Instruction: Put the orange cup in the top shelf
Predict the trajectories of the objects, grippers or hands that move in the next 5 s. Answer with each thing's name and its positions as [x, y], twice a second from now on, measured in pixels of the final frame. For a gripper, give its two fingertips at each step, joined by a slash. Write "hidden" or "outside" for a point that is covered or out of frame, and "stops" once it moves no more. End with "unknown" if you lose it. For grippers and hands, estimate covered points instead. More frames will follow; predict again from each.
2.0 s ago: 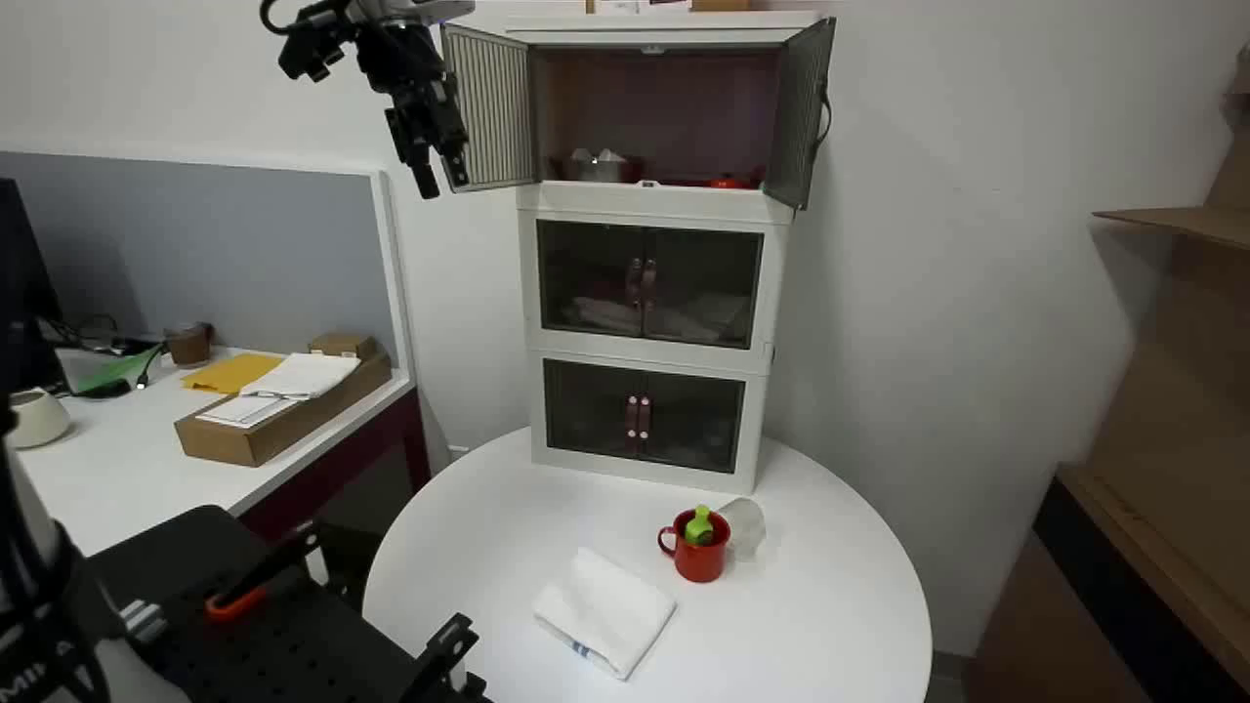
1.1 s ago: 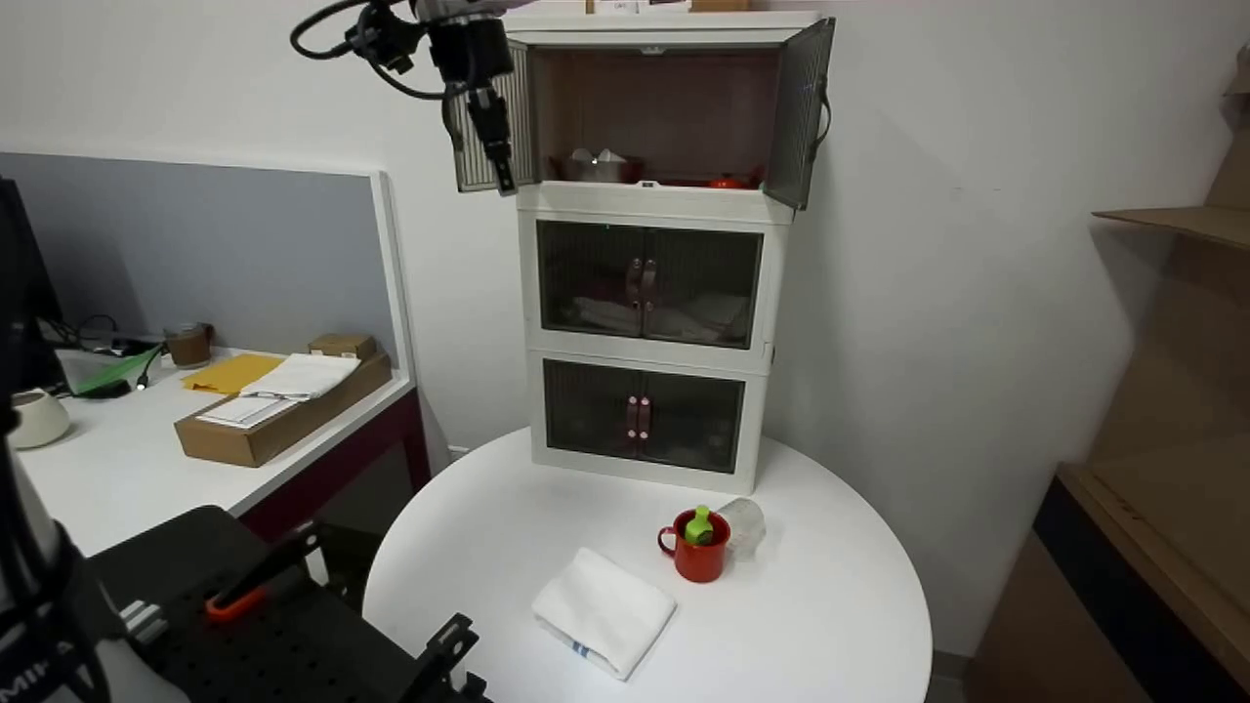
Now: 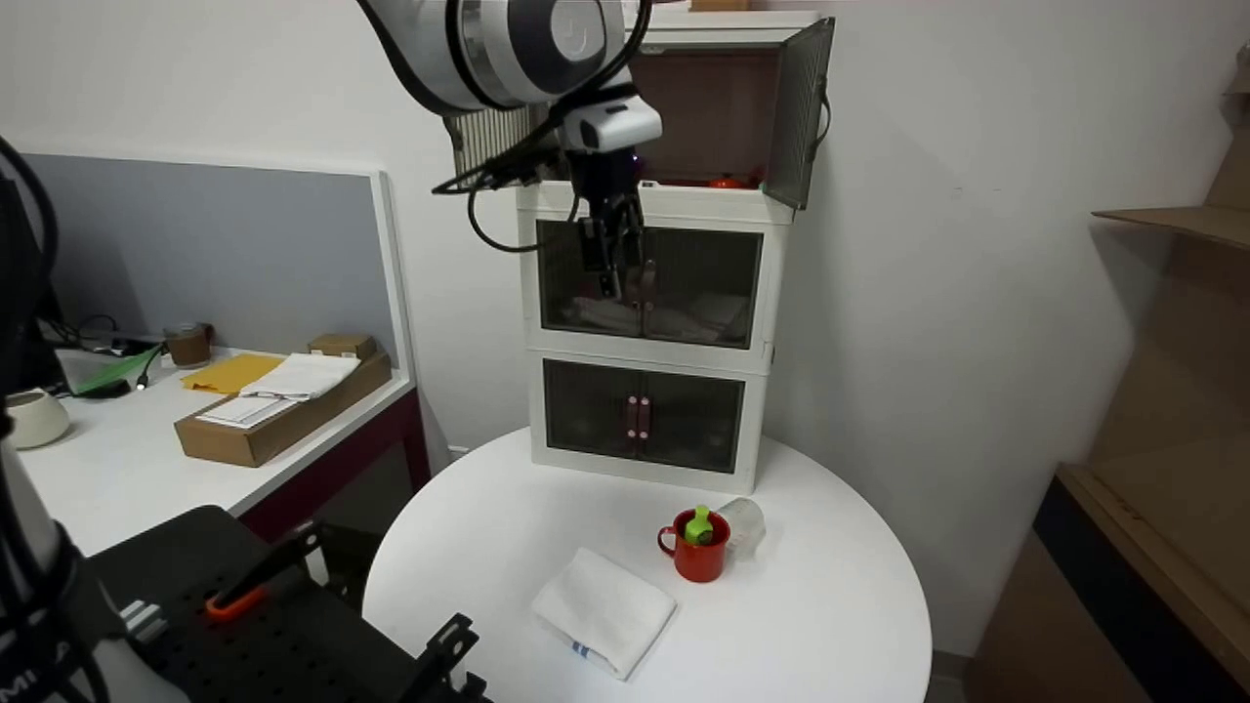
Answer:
gripper: [615, 297]/[635, 266] [622, 378]/[645, 346] [635, 434]/[654, 398] [636, 445]/[651, 409] [631, 450]/[646, 414] [645, 472]/[650, 436] [672, 499]/[675, 462] [673, 529]/[676, 492] [674, 538]/[674, 503] [680, 560]/[679, 526] [680, 553]/[678, 536]

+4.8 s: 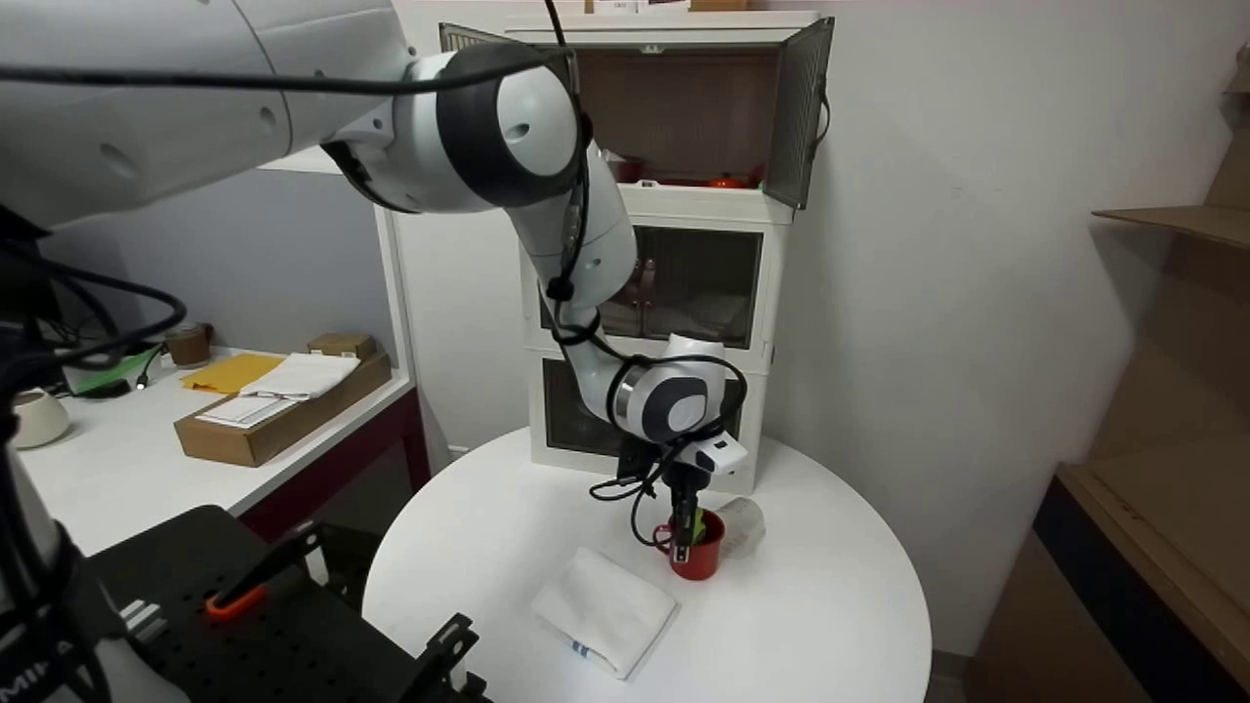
red-orange mug with green item inside: [691, 543] [681, 528] [666, 508] [654, 447] [654, 387] [672, 308] [684, 234] [690, 204] [694, 184] [695, 157] [695, 134]
gripper: [682, 558]/[680, 533] [682, 543]/[681, 537] [673, 519]/[673, 517] [658, 445]/[658, 443] [664, 396]/[663, 394] [683, 313]/[683, 311] [697, 225]/[696, 224] [699, 212]/[699, 210] [699, 196]/[699, 194] [702, 166]/[701, 164] [702, 136]/[701, 134]

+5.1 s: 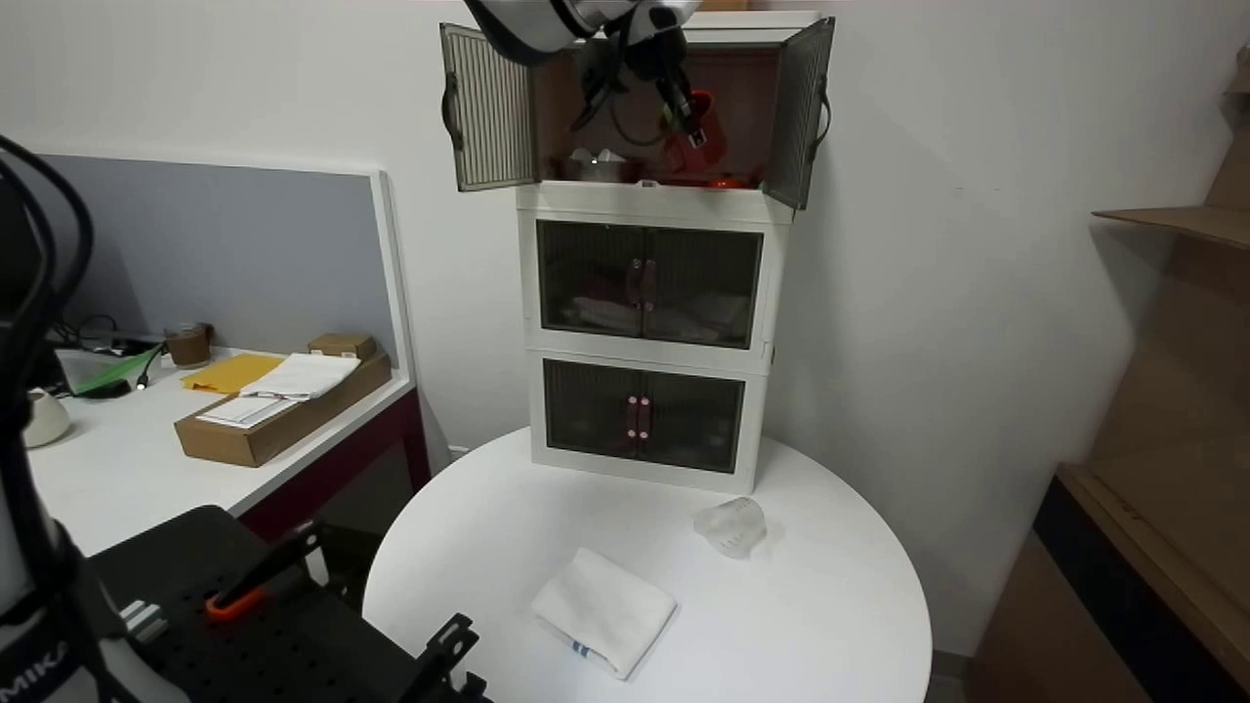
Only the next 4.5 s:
red-orange mug with green item inside: [695, 133] [699, 149] [700, 157] [701, 165] stops
gripper: [701, 143]/[700, 141] [707, 160]/[706, 158] [708, 164]/[707, 162] [704, 179]/[703, 176] [707, 192]/[706, 177] [706, 181]/[703, 149] [706, 164]/[702, 131] [689, 156]/[678, 128] [613, 258]/[591, 234] [573, 267]/[527, 256]

